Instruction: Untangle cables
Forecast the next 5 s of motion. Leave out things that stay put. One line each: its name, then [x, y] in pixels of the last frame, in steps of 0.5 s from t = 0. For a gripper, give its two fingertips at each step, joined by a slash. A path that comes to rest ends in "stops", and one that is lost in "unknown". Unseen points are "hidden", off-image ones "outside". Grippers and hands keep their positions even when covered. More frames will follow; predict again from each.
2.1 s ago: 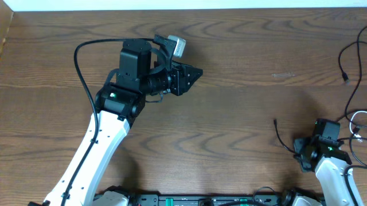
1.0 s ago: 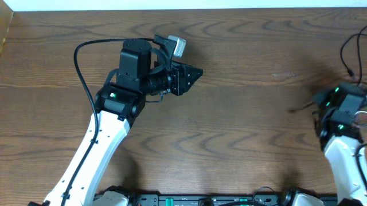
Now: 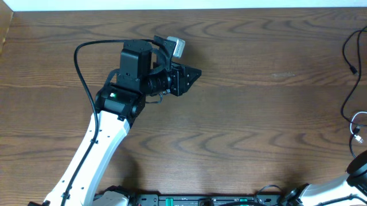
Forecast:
robot's left gripper: [193, 69]/[201, 73] [191, 69]/[200, 72] [172, 57]/[183, 59] [135, 53]/[154, 55] [111, 55]/[148, 56] [112, 63]/[149, 64] [114, 75]/[150, 76] [116, 97]/[150, 98] [117, 100]/[150, 101] stops
robot's right gripper: outside outside [315, 31]/[337, 35] [309, 60]/[347, 52] [312, 78]/[359, 65] [311, 113]/outside [300, 129]/[364, 102] [293, 111]/[341, 88] [283, 98]/[320, 78] [278, 99]/[312, 79] [277, 99]/[307, 85]

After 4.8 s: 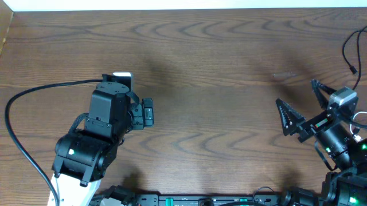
robot's left gripper: [117, 100]/[150, 101] [117, 100]/[150, 101] [117, 100]/[150, 101] [117, 100]/[150, 101] [117, 100]/[150, 101] [117, 100]/[150, 101] [117, 100]/[150, 101] [117, 100]/[150, 101] [117, 100]/[150, 101] [122, 71]/[156, 72] [118, 90]/[151, 94]
robot's right gripper: [277, 98]/[308, 82] [274, 101]/[301, 91] [276, 98]/[302, 90] [257, 115]/[290, 98] [265, 117]/[302, 104] [264, 116]/[297, 107] [265, 118]/[298, 111] stops

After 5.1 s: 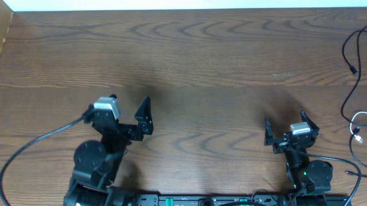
robot's left gripper: [117, 95]/[149, 98] [114, 105]/[143, 109] [100, 109]/[129, 109] [102, 114]/[129, 110] [104, 120]/[130, 114] stops

